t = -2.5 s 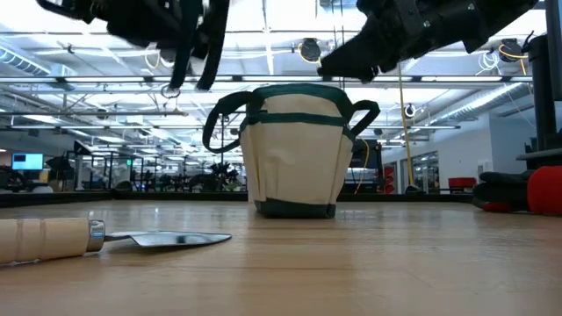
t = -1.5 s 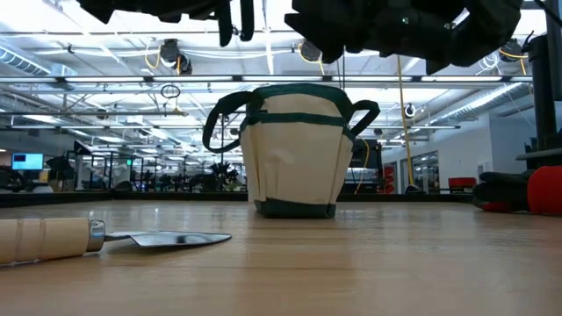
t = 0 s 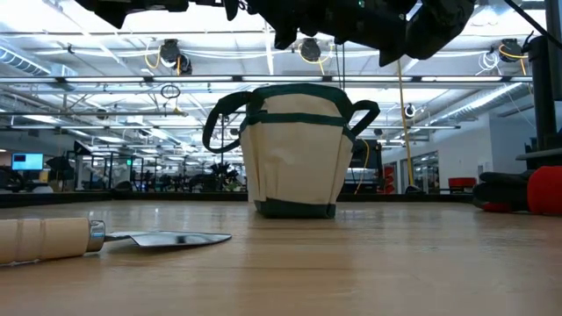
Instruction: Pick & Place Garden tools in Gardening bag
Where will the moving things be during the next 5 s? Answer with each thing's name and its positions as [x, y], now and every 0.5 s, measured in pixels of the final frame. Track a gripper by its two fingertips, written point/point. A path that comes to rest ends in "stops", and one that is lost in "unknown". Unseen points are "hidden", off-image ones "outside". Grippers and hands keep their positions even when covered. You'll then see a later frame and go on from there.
green-handled pruning shears: [237, 3] [237, 4] [240, 5] [246, 7] [255, 22] [266, 26] [279, 37] [294, 68] hidden hidden hidden
robot's left gripper: outside outside [238, 2]/outside [238, 51]/[226, 47] [240, 72]/[233, 69] [238, 84]/[235, 84] [221, 106]/[220, 108] stops
robot's right gripper: outside outside [244, 2]/[242, 9] [250, 7]/[247, 13] [280, 38]/[280, 42] [300, 45]/[301, 48] [310, 55]/[311, 57] [320, 77]/[323, 80] [337, 102]/[340, 104] [346, 116]/[349, 119] [345, 120]/[349, 122]

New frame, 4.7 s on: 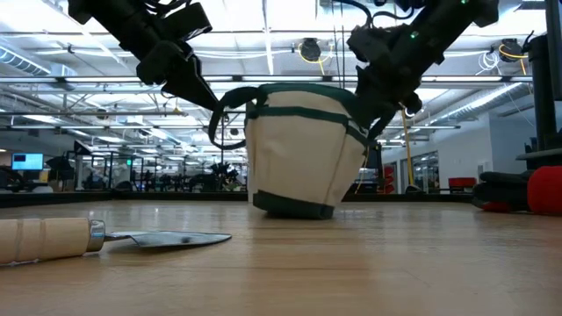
robot's left gripper: [221, 106]/[220, 108] [224, 102]/[224, 104] [226, 100]/[226, 100] [237, 85]/[238, 84] stops
robot's right gripper: [347, 119]/[351, 120] [350, 114]/[353, 116] [351, 104]/[355, 106] [346, 106]/[350, 109] [357, 100]/[362, 102] [360, 103]/[365, 105] [339, 126]/[344, 127] [321, 110]/[326, 114] [347, 122]/[352, 124] [362, 96]/[366, 100] [372, 89]/[376, 91]

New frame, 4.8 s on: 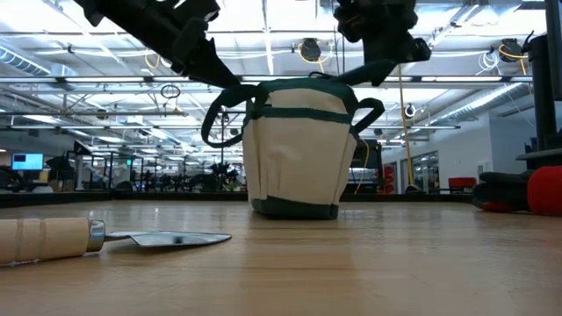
green-handled pruning shears: [345, 81] [336, 104] hidden hidden hidden hidden hidden hidden hidden hidden hidden
beige and green gardening bag: [299, 148] [299, 148] [293, 148] [288, 148] stops
robot's left gripper: [238, 86]/[240, 85] [238, 88]/[241, 86] [236, 90]/[239, 88] [236, 90]/[239, 89] [235, 91]/[238, 90] [232, 96]/[234, 96] [238, 87]/[235, 90] stops
robot's right gripper: [370, 77]/[374, 80] [358, 107]/[363, 110] [328, 112]/[333, 116] [317, 108]/[325, 116] [295, 98]/[307, 111] [301, 87]/[309, 100] [325, 95]/[331, 100] [323, 119]/[329, 125] [324, 115]/[327, 118] [326, 119]/[334, 126] [318, 115]/[318, 116]

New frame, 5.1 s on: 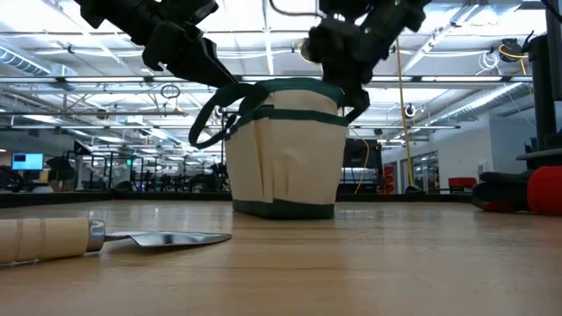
beige and green gardening bag: [285, 148] [286, 148] [286, 148] [286, 148] [286, 149] [301, 150] stops
robot's left gripper: [239, 86]/[236, 87] [239, 86]/[236, 87] [239, 87]/[236, 87] [239, 86]/[236, 87] [239, 86]/[236, 87] [239, 86]/[236, 87] [235, 86]/[233, 82] [211, 76]/[207, 62] [180, 55]/[176, 31] [127, 122]/[121, 92] [100, 173]/[85, 149]
robot's right gripper: [316, 105]/[316, 105] [323, 102]/[324, 103] [319, 115]/[326, 122] [314, 124]/[314, 125] [309, 110]/[309, 110] [315, 114]/[315, 114] [313, 111]/[314, 115] [312, 109]/[314, 116] [314, 84]/[314, 90] [324, 69]/[317, 73] [325, 70]/[316, 71]

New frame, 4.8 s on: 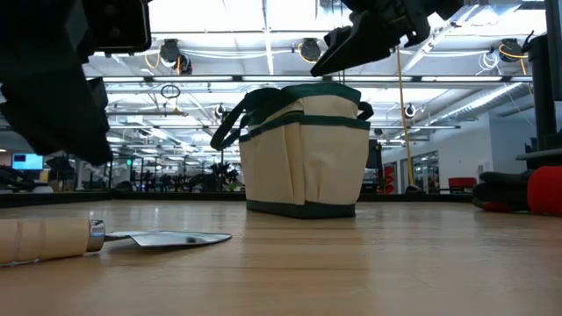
wooden-handled trowel: [98, 239] [98, 239] [98, 239] [99, 239] [102, 240] [107, 242] [118, 187] [159, 124] [212, 89] hidden hidden
robot's left gripper: [110, 158]/[98, 130] [97, 179]/[82, 160] [57, 207]/[36, 194] [48, 206]/[22, 193] [14, 285]/outside outside [100, 185]/[90, 184] [147, 122]/[138, 123] [203, 83]/[196, 88] [261, 66]/[256, 71] [279, 76]/[274, 82]
robot's right gripper: [325, 69]/[316, 71] [325, 70]/[316, 71] [322, 66]/[312, 66] [322, 66]/[312, 66] [322, 66]/[312, 66] [322, 66]/[312, 66] [319, 62]/[310, 63] [330, 76]/[320, 78] [325, 75]/[320, 76] [335, 77]/[329, 78] [373, 83]/[367, 84]

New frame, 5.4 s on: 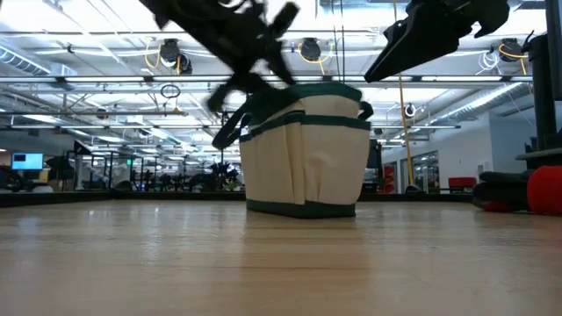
robot's left gripper: [301, 97]/[295, 104] [296, 127]/[290, 133] [273, 146]/[264, 152] [275, 143]/[265, 148] [284, 138]/[269, 147] [298, 123]/[284, 134] [296, 78]/[286, 89] [248, 52]/[238, 53] [216, 68]/[202, 66] [211, 66]/[196, 62] [193, 94]/[176, 91]
robot's right gripper: [377, 77]/[371, 78] [384, 93]/[377, 93] [380, 94]/[373, 95] stops

